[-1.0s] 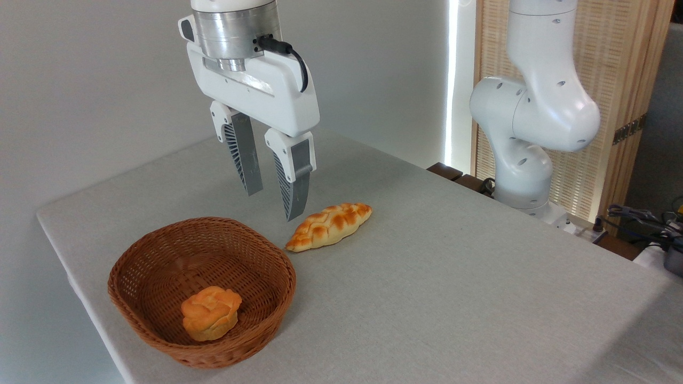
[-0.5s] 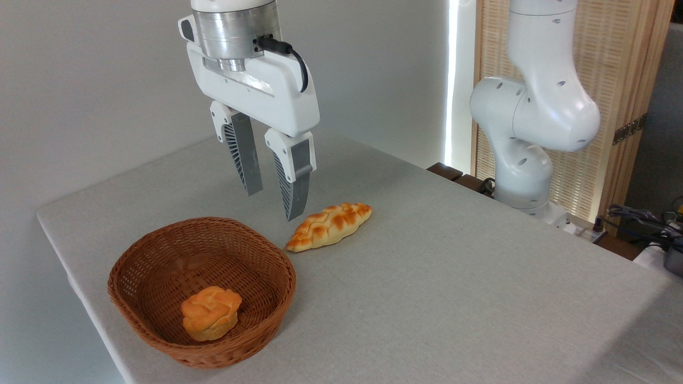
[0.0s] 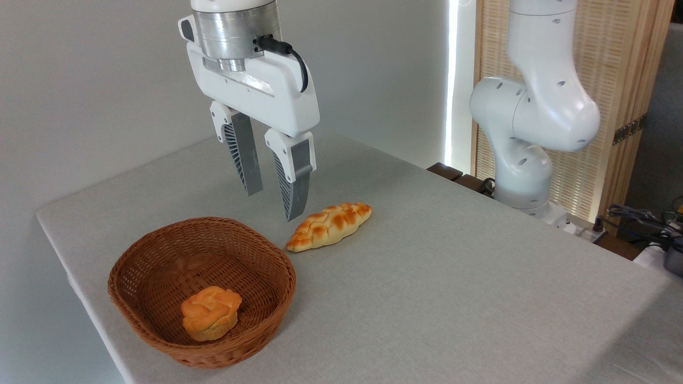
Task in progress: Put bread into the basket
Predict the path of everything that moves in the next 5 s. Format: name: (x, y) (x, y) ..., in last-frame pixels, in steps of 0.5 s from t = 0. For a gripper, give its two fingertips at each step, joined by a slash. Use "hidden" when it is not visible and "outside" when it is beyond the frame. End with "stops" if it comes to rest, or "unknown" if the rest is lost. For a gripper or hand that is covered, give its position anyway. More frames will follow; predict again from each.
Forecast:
white two-finger gripper: (255, 193)/(295, 218) (262, 191)/(301, 216) (280, 185)/(313, 208) (293, 190)/(322, 212) (305, 198)/(330, 219) (317, 205)/(338, 226) (320, 209)/(340, 229) (322, 213)/(343, 233) (322, 216)/(343, 236) stops

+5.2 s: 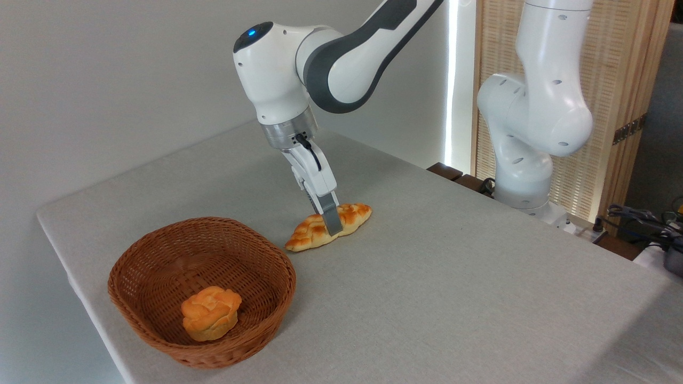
long braided bread: (328, 227) (302, 210) (276, 192) (212, 206) (181, 230) (177, 242) (198, 269) (204, 276) stops
white two-finger gripper: (324, 222)/(336, 233) (299, 204)/(312, 215) (274, 186)/(287, 197) (213, 200)/(225, 213) (182, 225)/(194, 238) (175, 232)/(190, 252) (173, 228)/(193, 257) (178, 211)/(203, 240) (204, 190)/(236, 218) (229, 177)/(264, 204) (241, 179)/(276, 205)

